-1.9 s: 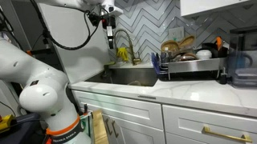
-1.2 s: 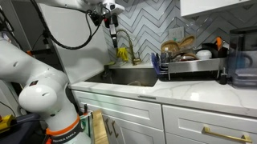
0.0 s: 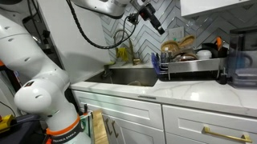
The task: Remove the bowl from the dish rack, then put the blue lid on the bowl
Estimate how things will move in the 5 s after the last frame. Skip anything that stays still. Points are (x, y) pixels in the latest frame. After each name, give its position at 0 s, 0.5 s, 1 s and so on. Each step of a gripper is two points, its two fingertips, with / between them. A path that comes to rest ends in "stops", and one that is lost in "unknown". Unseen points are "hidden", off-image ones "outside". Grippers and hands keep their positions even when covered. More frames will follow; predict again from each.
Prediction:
clear plastic bowl: (184, 55) (184, 55) (184, 55) (184, 55) (184, 54) (184, 43) (189, 41) (182, 65) (181, 83) (185, 87) (187, 88)
gripper: (164, 33)/(163, 34) (180, 44)/(180, 43) (180, 47)/(180, 45) (182, 52)/(182, 50) (181, 50)/(181, 49) (182, 35)/(182, 35) (189, 35)/(189, 35) (180, 62)/(181, 62) (177, 84)/(178, 83) (185, 88)/(185, 86) (189, 82)/(191, 74)

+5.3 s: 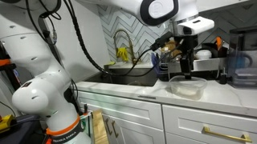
blue plastic lid: (155, 64) (155, 64) (155, 64) (155, 64) (155, 64) (155, 64) (156, 64) (157, 63) (158, 63) (160, 56) (162, 55)
gripper: (189, 79)/(191, 71) (186, 78)/(190, 68) (168, 72)/(176, 65) (165, 71)/(175, 64) (151, 66)/(165, 61) (143, 66)/(156, 61) (150, 65)/(155, 63) (154, 62)/(157, 60) (157, 58)/(158, 57) (160, 49)/(161, 49) (163, 47)/(165, 46)

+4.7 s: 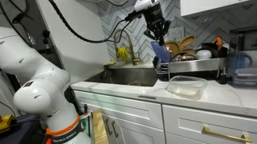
blue plastic lid: (161, 52) (163, 56) (166, 57) (168, 63) (173, 69) (178, 70) (183, 71) stops
gripper: (162, 46)/(163, 45) (167, 50)/(169, 49) (169, 49)/(171, 49) (174, 55)/(175, 54) (179, 61)/(180, 60) (187, 64)/(188, 62) (190, 65)/(191, 63) (190, 68)/(191, 66) stops

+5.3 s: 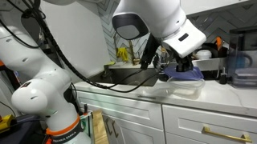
clear plastic bowl: (185, 87) (184, 86) (183, 86) (184, 86) (186, 86) (189, 85) stops
blue plastic lid: (184, 73) (183, 74) (182, 75) (181, 77) (182, 77) (183, 76) (184, 74) (185, 73) (186, 73) (191, 74) hidden
gripper: (190, 70)/(190, 68) (191, 72)/(192, 71) (190, 76)/(190, 74) (189, 80)/(189, 78) (190, 82)/(190, 80) (190, 77)/(190, 75) (191, 75)/(191, 73) (191, 72)/(191, 70) (189, 71)/(189, 69) (194, 72)/(193, 70) (198, 71)/(198, 69)

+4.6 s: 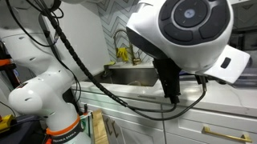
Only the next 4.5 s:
blue plastic lid: (192, 74) hidden hidden (191, 79) (193, 80) stops
gripper: (195, 71)/(194, 69) (200, 72)/(199, 70) (200, 73)/(199, 71) (201, 76)/(200, 74) (204, 78)/(203, 76) (208, 84)/(203, 75) (214, 91)/(203, 72) (221, 89)/(205, 70) (214, 66)/(196, 57) (180, 45)/(169, 43)

